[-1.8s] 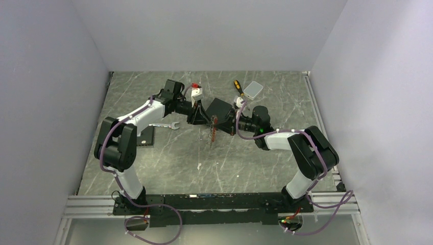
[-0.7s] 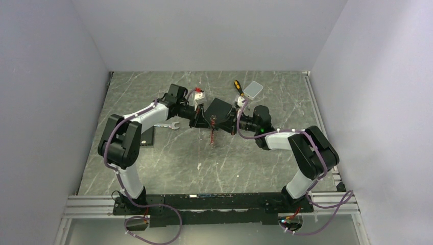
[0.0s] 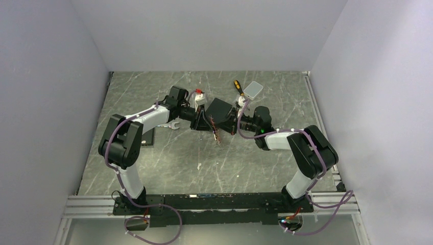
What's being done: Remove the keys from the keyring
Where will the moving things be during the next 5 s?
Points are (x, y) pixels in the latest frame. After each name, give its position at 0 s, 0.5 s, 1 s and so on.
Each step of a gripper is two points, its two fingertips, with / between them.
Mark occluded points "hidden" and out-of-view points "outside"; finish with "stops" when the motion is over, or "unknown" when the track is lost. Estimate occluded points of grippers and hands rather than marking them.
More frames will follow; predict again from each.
metal keyring plate with red handle: (215, 131) (214, 133) (213, 134) (213, 139) (213, 142) (213, 143) (215, 145) (217, 144) (217, 139) stops
robot's left gripper: (214, 129)/(214, 130) (212, 131)/(212, 131) (212, 129)/(212, 129) (214, 134)/(214, 134) (214, 137)/(214, 137) (215, 138)/(215, 138) (215, 140)/(215, 140) (210, 134)/(210, 135) (209, 133)/(210, 134) (211, 131)/(212, 133) (213, 131)/(213, 131)
robot's right gripper: (214, 124)/(214, 124) (214, 127)/(214, 126) (217, 127)/(218, 122) (215, 137)/(215, 132) (217, 138)/(217, 130) (217, 140)/(217, 131) (217, 137)/(217, 135) (219, 135)/(219, 135) (219, 130)/(219, 130) stops

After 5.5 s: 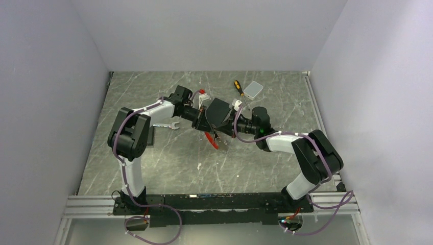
metal keyring plate with red handle: (216, 137) (219, 134) (222, 131) (228, 130) (238, 137) (247, 144) (248, 149) stops
small key with black tag: (216, 137) (212, 134) (207, 132) (202, 130) (198, 132) (195, 133) (197, 140) (207, 155) (206, 153) (204, 149) (204, 148)
robot's left gripper: (214, 132)/(214, 132) (216, 132)/(216, 132) (212, 134)/(212, 134) (201, 127)/(201, 127) (195, 126)/(195, 126) (194, 129)/(194, 129) (194, 135)/(194, 135) (207, 154)/(207, 154) (206, 148)/(206, 148) (200, 145)/(201, 146) (192, 137)/(198, 144)
robot's right gripper: (216, 128)/(216, 127) (215, 125)/(216, 125) (219, 123)/(220, 123) (236, 118)/(236, 118) (252, 125)/(252, 125) (237, 139)/(237, 139) (238, 147)/(240, 140) (245, 138)/(255, 125) (246, 139)/(255, 126) (245, 139)/(254, 126) (251, 133)/(261, 122)

